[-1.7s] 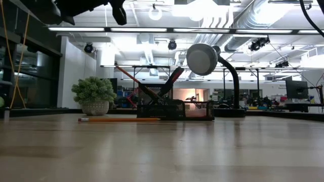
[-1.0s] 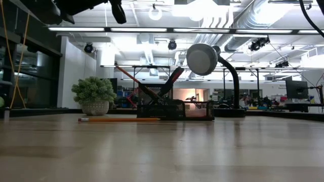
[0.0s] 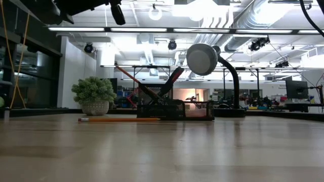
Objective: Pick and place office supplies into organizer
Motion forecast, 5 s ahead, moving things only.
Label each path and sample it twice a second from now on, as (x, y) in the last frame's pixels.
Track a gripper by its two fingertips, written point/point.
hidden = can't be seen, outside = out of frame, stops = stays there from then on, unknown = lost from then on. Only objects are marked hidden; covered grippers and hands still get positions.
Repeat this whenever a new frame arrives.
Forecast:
orange pencil: hidden hidden (150, 29) (161, 55) (162, 70) (160, 76) (164, 86) stops
robot's left gripper: outside outside (151, 28)/(151, 28) (162, 57)/(162, 57) (163, 73)/(163, 73) (160, 81)/(160, 81) (161, 77)/(163, 77) (165, 51)/(166, 48) (135, 58)/(134, 56) (97, 66)/(93, 66) (75, 63)/(71, 62)
robot's right gripper: outside outside outside outside outside outside outside outside outside outside outside/(151, 1)

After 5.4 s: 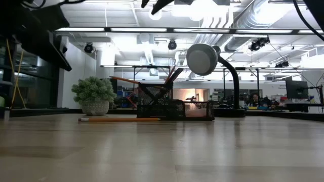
orange pencil: (119, 120) (119, 120) (119, 120) (119, 120) (119, 120) (119, 120) (120, 120) (120, 120) (121, 121) (128, 101) (138, 62)
robot's left gripper: (71, 68)/(68, 66) (75, 78)/(73, 74) (82, 97)/(81, 96) (81, 105)/(80, 105) (82, 108)/(80, 109) (84, 110)/(82, 111) (86, 118)/(83, 120) (84, 121)/(83, 121) (79, 121)/(79, 121) (87, 103)/(87, 103) (100, 75)/(100, 75)
robot's right gripper: (143, 8)/(152, 13) (161, 28)/(165, 30) (173, 33)/(175, 33) (169, 36)/(172, 36) (162, 35)/(165, 36) (162, 35)/(165, 36) (162, 35)/(165, 36) (162, 35)/(165, 36) (163, 36)/(166, 37) (186, 33)/(189, 33) (202, 24)/(206, 27)

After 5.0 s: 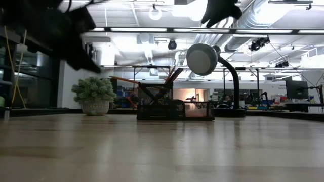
orange pencil: (138, 62) (144, 9) (142, 3) (141, 0) (139, 0) (139, 0) (139, 0) (139, 0) (140, 10) (145, 34) (150, 57)
robot's left gripper: (100, 75)/(100, 75) (116, 27)/(116, 27) (119, 16)/(119, 16) (119, 11)/(119, 11) (119, 10)/(119, 10) (119, 9)/(119, 9) (119, 9)/(119, 9) (119, 9)/(119, 9) (119, 11)/(119, 9) (118, 20)/(118, 16) (117, 24)/(117, 19)
robot's right gripper: (202, 24)/(206, 27) outside/(187, 10) outside outside outside outside outside outside outside outside (147, 36)/(148, 36)

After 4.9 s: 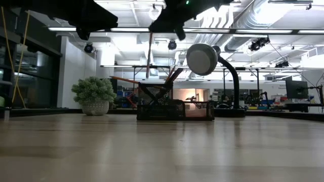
orange pencil: (149, 53) (149, 69) (147, 65) (152, 65) (152, 72) (155, 86) (149, 85) stops
orange pencil: (138, 83) (137, 83) (136, 82) (139, 83) (142, 86) (143, 88) stops
robot's left gripper: (117, 24)/(117, 19) (117, 26)/(117, 22) (116, 29)/(116, 25) (116, 30)/(116, 27) (116, 31)/(116, 27) (116, 31)/(116, 27) (116, 31)/(116, 27) (116, 30)/(116, 27) (106, 30)/(106, 30) (90, 16)/(90, 16) (80, 5)/(80, 5)
robot's right gripper: (149, 28)/(149, 29) (147, 44)/(148, 45) (144, 35)/(144, 35) (148, 39)/(148, 39) (148, 49)/(148, 50) (148, 68)/(148, 68) (145, 67)/(149, 71) (160, 45)/(164, 50) (191, 54)/(191, 54) (193, 64)/(193, 64) (190, 62)/(190, 62)

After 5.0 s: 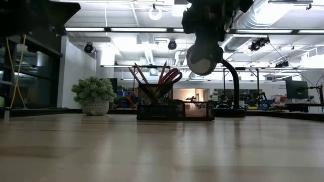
robot's left gripper: (80, 5)/(80, 5) (81, 16)/(81, 16) (84, 29)/(84, 29) (84, 34)/(84, 34) stops
robot's right gripper: (190, 62)/(190, 62) (191, 60)/(191, 60) (224, 55)/(224, 55) (236, 31)/(236, 31) (253, 3)/(253, 3) (254, 24)/(254, 24) (254, 45)/(254, 45) stops

